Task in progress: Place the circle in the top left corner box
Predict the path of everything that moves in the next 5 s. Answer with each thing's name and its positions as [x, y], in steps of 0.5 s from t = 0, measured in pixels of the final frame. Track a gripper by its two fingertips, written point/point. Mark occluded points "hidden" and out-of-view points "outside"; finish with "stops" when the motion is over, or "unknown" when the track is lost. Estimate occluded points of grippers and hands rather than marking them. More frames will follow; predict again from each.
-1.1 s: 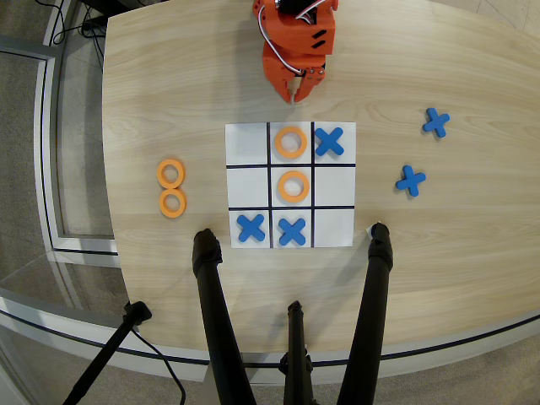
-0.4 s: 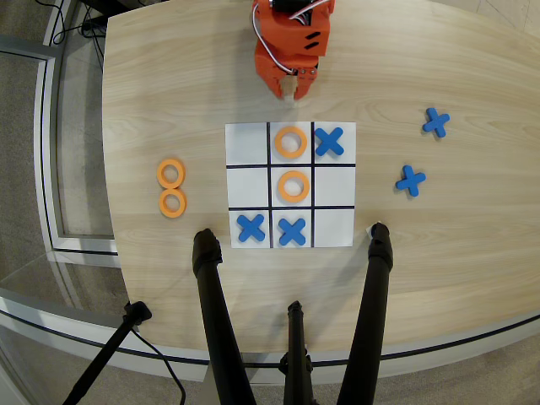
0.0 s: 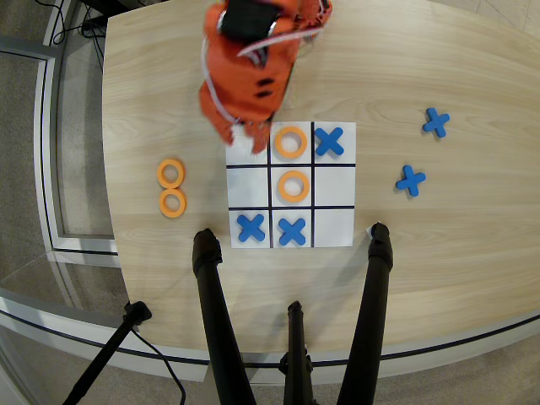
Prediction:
orange ring: [170, 173] [170, 173] [170, 173] [170, 172] [170, 170] hidden hidden hidden hidden [336, 213] [335, 217]
gripper: [237, 143]/[254, 150] [181, 176]/[197, 187] [176, 178]/[191, 189] [175, 173]/[189, 184] [175, 169]/[190, 180] [177, 130]/[191, 142] [189, 106]/[191, 108] [212, 118]/[215, 119] [341, 167]/[344, 167] [348, 205]/[351, 205] [347, 218]/[350, 218]

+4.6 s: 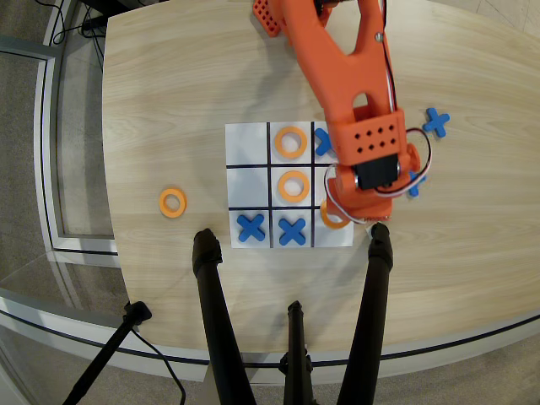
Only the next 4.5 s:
orange ring: [336, 213] [335, 218] [334, 223] stops
gripper: [347, 212]/[350, 213] [347, 219]/[350, 219] [346, 225]/[348, 226] [344, 227]/[347, 228] [344, 227]/[354, 228] [320, 200]/[334, 201] [288, 114]/[300, 114] [282, 97]/[282, 97] [210, 23]/[210, 23] [211, 21]/[211, 21]

